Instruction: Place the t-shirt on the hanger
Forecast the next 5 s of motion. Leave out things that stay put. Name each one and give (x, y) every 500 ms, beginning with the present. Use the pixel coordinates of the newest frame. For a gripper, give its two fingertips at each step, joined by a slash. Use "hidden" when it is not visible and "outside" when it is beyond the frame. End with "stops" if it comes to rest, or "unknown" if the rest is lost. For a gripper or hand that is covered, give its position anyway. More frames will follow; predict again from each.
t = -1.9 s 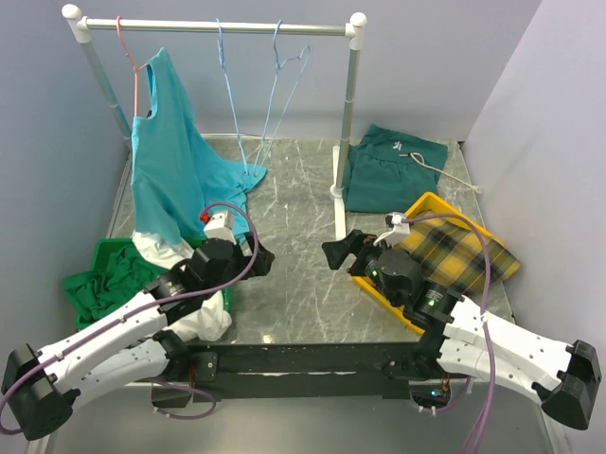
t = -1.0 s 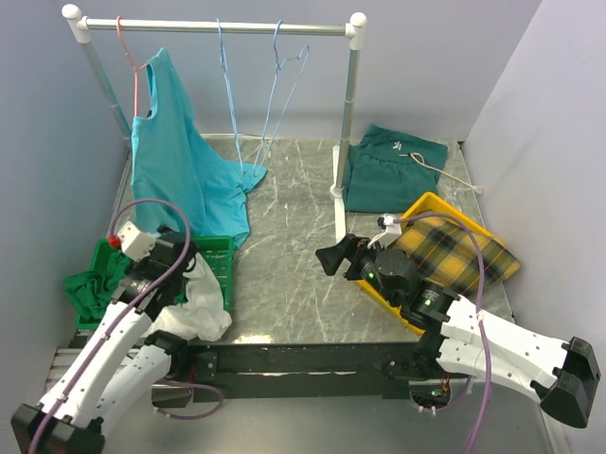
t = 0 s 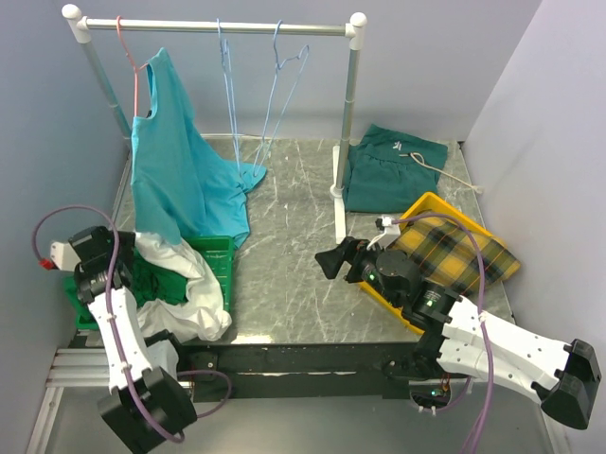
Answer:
green t-shirt: (121, 286) (121, 286) (121, 286) (121, 286) (121, 284) (119, 270) (115, 252) (112, 222) (130, 227) (147, 233) (165, 238)
robot's left gripper: (124, 266)/(128, 237) (138, 276)/(137, 257) (121, 270)/(120, 242) (126, 272)/(121, 251) (129, 265)/(129, 265) (91, 224)/(91, 224) (58, 171)/(58, 171) (67, 113)/(67, 113) (182, 117)/(182, 117) (290, 196)/(290, 196) (299, 255)/(318, 256)
robot's right gripper: (317, 254)/(343, 254) (313, 258)/(339, 257) (313, 259)/(338, 257) (313, 263)/(339, 260) (313, 263)/(339, 260) (313, 263)/(339, 259) (312, 256)/(338, 252) (317, 246)/(344, 241) (322, 235)/(351, 233) (332, 233)/(361, 230) (335, 256)/(362, 255)

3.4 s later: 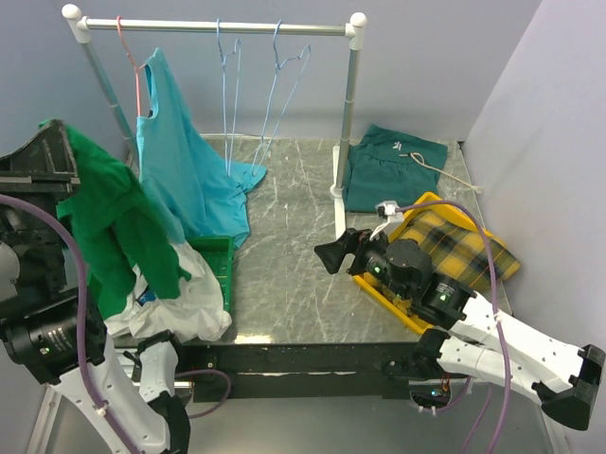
green t-shirt: (110, 221) (127, 227) (145, 232) (162, 237) (179, 242) (197, 247) (214, 253) (231, 258) (249, 263) (266, 268) (261, 269)
robot's left gripper: (56, 117)/(56, 117) (166, 112)/(166, 112) (274, 181)/(274, 181) (306, 251)/(324, 252) (271, 276)/(279, 276) (260, 279)/(276, 279) (264, 271)/(265, 271) (255, 244)/(255, 244) (253, 240)/(254, 239) (251, 239)/(252, 239) (266, 263)/(281, 263)
robot's right gripper: (316, 247)/(343, 242) (321, 236)/(350, 233) (333, 232)/(361, 230) (336, 252)/(363, 251) (312, 280)/(338, 276) (311, 276)/(338, 274) (311, 276)/(338, 274) (303, 267)/(328, 267) (297, 263)/(319, 264) (300, 253)/(306, 254) (312, 252)/(312, 252)

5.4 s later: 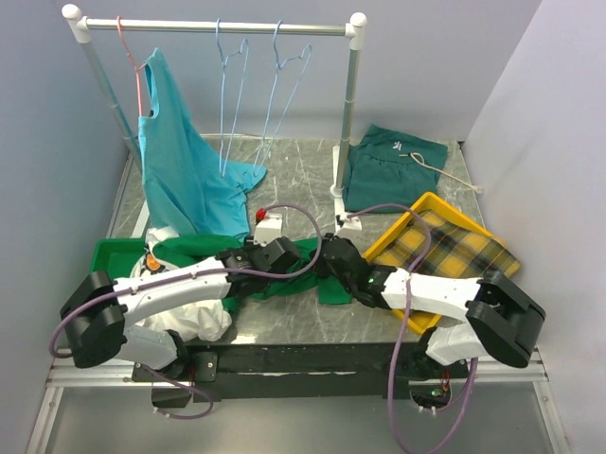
green t-shirt: (256, 269) (261, 269) (266, 269) (271, 269) (276, 269) (281, 269) (286, 269) (291, 269) (297, 270) stops
robot's left gripper: (259, 263)/(278, 265) (270, 252)/(270, 252) (275, 185)/(275, 185) (270, 179)/(270, 179) (298, 179)/(298, 179) (285, 107)/(285, 107) (282, 220)/(282, 220) (256, 253)/(256, 253) (257, 252)/(274, 252) (250, 191)/(265, 196) (213, 118)/(236, 113)
robot's right gripper: (313, 253)/(313, 253) (323, 248)/(323, 248) (346, 195)/(346, 195) (350, 177)/(350, 177) (361, 175)/(361, 175) (389, 109)/(389, 109) (334, 223)/(334, 223) (323, 239)/(324, 239) (311, 230)/(326, 231) (316, 227)/(335, 229) (323, 234)/(343, 235)

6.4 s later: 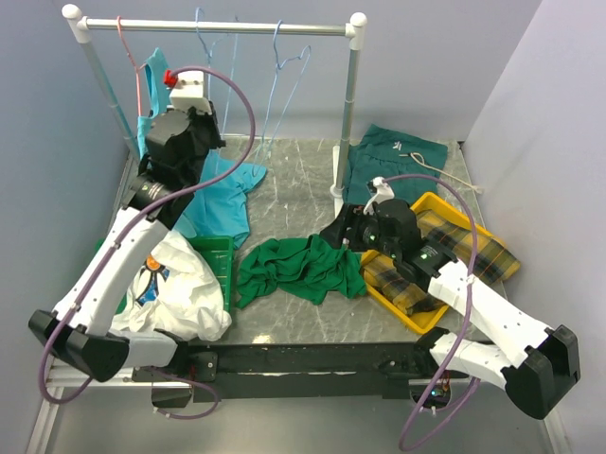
green t-shirt: (299, 270) (299, 270) (299, 270) (299, 270) (299, 270) (299, 270) (299, 262) (300, 244) (310, 249) (313, 257) (316, 255)
light blue wire hanger: (218, 83) (215, 105) (212, 159) (218, 211) (239, 248) (254, 270) (260, 262) (260, 234) (277, 238) (308, 251) (314, 252)
robot's left gripper: (214, 112)/(214, 112) (209, 127)/(209, 127) (197, 183)/(197, 183) (203, 233)/(203, 233) (222, 257)/(222, 257) (231, 279)/(231, 279) (239, 279)/(239, 279) (242, 247)/(242, 247) (259, 252)/(259, 252) (296, 271)/(296, 271) (307, 266)/(307, 266)
robot's right gripper: (321, 233)/(343, 233) (323, 231)/(345, 231) (319, 249)/(340, 248) (312, 252)/(325, 251) (309, 254)/(324, 254) (326, 248)/(326, 248) (323, 227)/(323, 227) (255, 169)/(255, 169) (301, 215)/(301, 215) (328, 225)/(328, 225) (329, 227)/(337, 226)

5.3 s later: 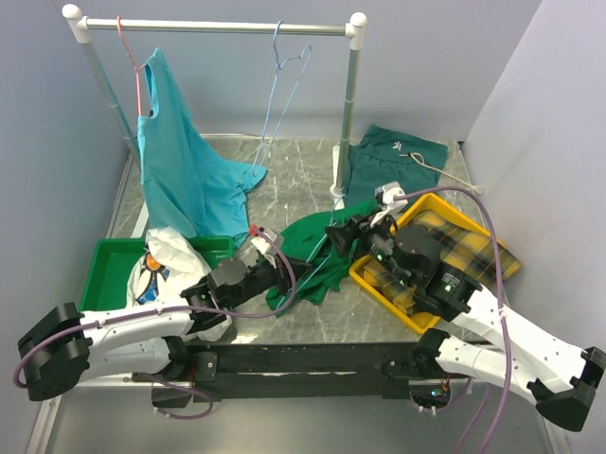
green t-shirt: (317, 254) (314, 258) (313, 259) (313, 259) (313, 259) (316, 258) (319, 253) (325, 247) (320, 243) (308, 246) (303, 253)
light blue wire hanger: (318, 253) (320, 253) (325, 253) (327, 251) (328, 249) (334, 240) (337, 220) (340, 206) (341, 188) (333, 178) (323, 192)
robot's left gripper: (311, 264)/(311, 264) (315, 264)/(315, 264) (301, 246)/(313, 251) (284, 271)/(300, 272) (296, 269)/(312, 270) (296, 259)/(296, 259) (287, 251)/(287, 251) (278, 244)/(278, 244) (287, 221)/(287, 221) (293, 210)/(297, 212) (291, 202)/(314, 214)
robot's right gripper: (325, 227)/(344, 220) (322, 216)/(331, 213) (334, 216)/(334, 216) (340, 212)/(340, 212) (342, 210)/(342, 210) (353, 206)/(353, 206) (361, 183)/(361, 183) (373, 169)/(373, 169) (369, 149)/(369, 149) (350, 142)/(350, 142) (329, 154)/(329, 154)

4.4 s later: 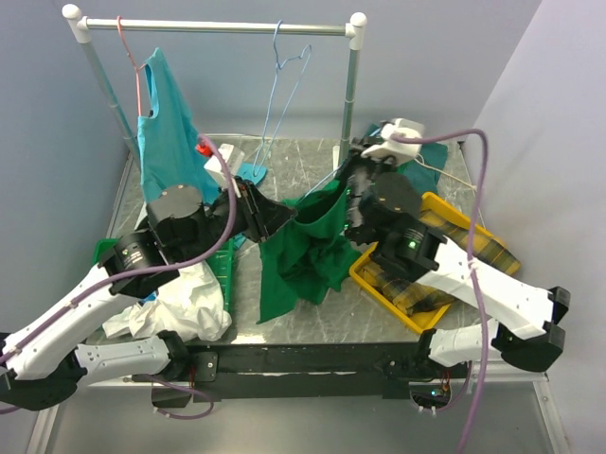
green t-shirt: (309, 244) (302, 255) (315, 212) (313, 255) (308, 284) (304, 282) (300, 280) stops
light blue wire hanger: (335, 175) (321, 195) (364, 124) (330, 182) (301, 222) (292, 219) (284, 218) (277, 223) (267, 231) (264, 240) (254, 240)
robot's left gripper: (292, 208)/(296, 210) (293, 204)/(314, 215) (241, 161)/(265, 176) (239, 186)/(260, 200) (249, 259)/(267, 267) (251, 265)/(270, 271) (257, 267)/(260, 268) (256, 270)/(256, 270) (249, 278)/(249, 278) (251, 286)/(251, 286) (248, 290)/(248, 290)
robot's right gripper: (357, 138)/(357, 138) (330, 153)/(330, 153) (360, 96)/(360, 96) (350, 127)/(350, 127) (299, 186)/(299, 186) (284, 188)/(284, 188) (282, 180)/(282, 180) (266, 185)/(282, 182) (255, 163)/(292, 157) (228, 145)/(265, 141) (252, 162)/(288, 160)

